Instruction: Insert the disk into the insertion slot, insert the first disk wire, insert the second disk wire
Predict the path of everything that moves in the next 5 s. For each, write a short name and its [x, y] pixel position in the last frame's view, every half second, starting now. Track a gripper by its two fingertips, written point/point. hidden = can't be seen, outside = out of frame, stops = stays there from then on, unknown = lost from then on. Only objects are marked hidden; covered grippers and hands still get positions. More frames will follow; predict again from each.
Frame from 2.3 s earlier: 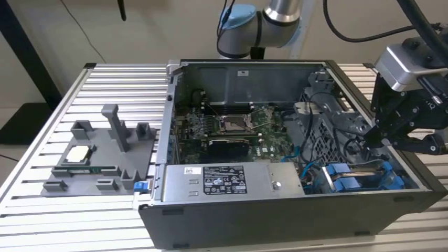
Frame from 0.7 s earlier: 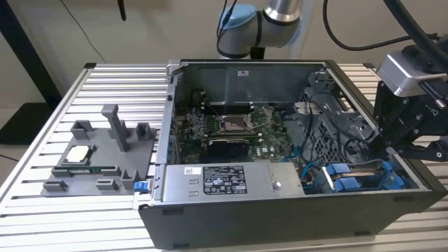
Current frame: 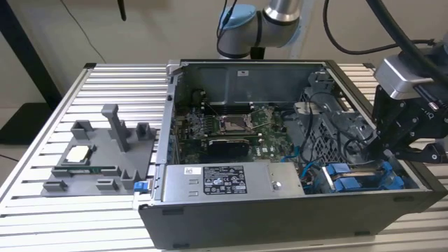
gripper: [373, 152]/[377, 157] [373, 154]/[376, 159] [374, 156]/[376, 161] [373, 156]/[375, 161] [373, 156]/[376, 161] [373, 158]/[376, 163] [372, 159]/[375, 164] [372, 160]/[374, 165] [372, 160]/[374, 165] stops

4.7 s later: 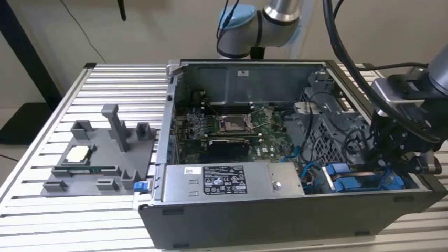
black disk cable: [357, 144] [357, 144] [358, 143] [360, 141] [361, 140] [361, 140] [361, 139] [362, 139] stops
gripper: [371, 162]/[373, 167] [370, 161]/[373, 168] [375, 153]/[380, 162] [380, 146]/[385, 155] [379, 142]/[384, 151] [376, 137]/[381, 146] [378, 134]/[383, 142] [382, 131]/[386, 139] [386, 129]/[391, 138] [390, 128]/[395, 136] [395, 127]/[400, 135]

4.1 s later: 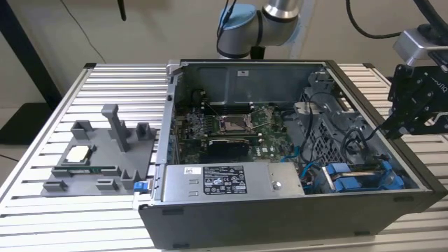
gripper: [387, 129]/[392, 137] [391, 128]/[396, 136] [395, 127]/[400, 135] [396, 128]/[402, 136] [396, 131]/[401, 139] [394, 130]/[398, 138] [394, 130]/[397, 136] [394, 132]/[396, 134] [393, 131]/[395, 134] [390, 130]/[392, 133] [387, 128]/[389, 131]

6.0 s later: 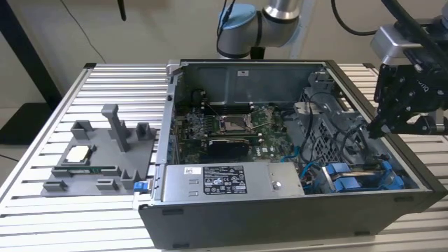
black disk cable: [353, 134] [349, 136] [346, 138] stops
gripper: [374, 131]/[375, 134] [365, 133]/[366, 136] [356, 137]/[358, 140] [358, 139]/[360, 142] [358, 140]/[359, 144] [356, 141]/[358, 144] [357, 143]/[359, 146] [357, 148]/[359, 151] [357, 149]/[359, 152] stops

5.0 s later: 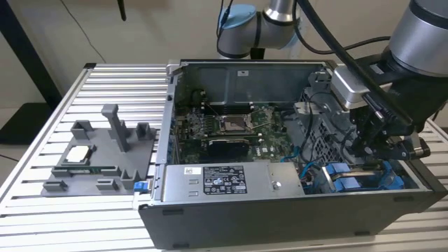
gripper: [359, 151]/[361, 154] [358, 153]/[360, 156] [358, 155]/[360, 158] [358, 157]/[360, 160] [360, 158]/[362, 161] [361, 159]/[363, 162] [361, 160]/[363, 163] [361, 160]/[363, 163] [360, 162]/[362, 165] [358, 163]/[361, 167] [361, 157]/[366, 164]

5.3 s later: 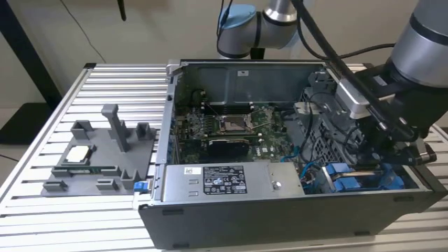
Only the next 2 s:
gripper: [364, 152]/[369, 159] [369, 144]/[375, 152] [374, 138]/[380, 145] stops

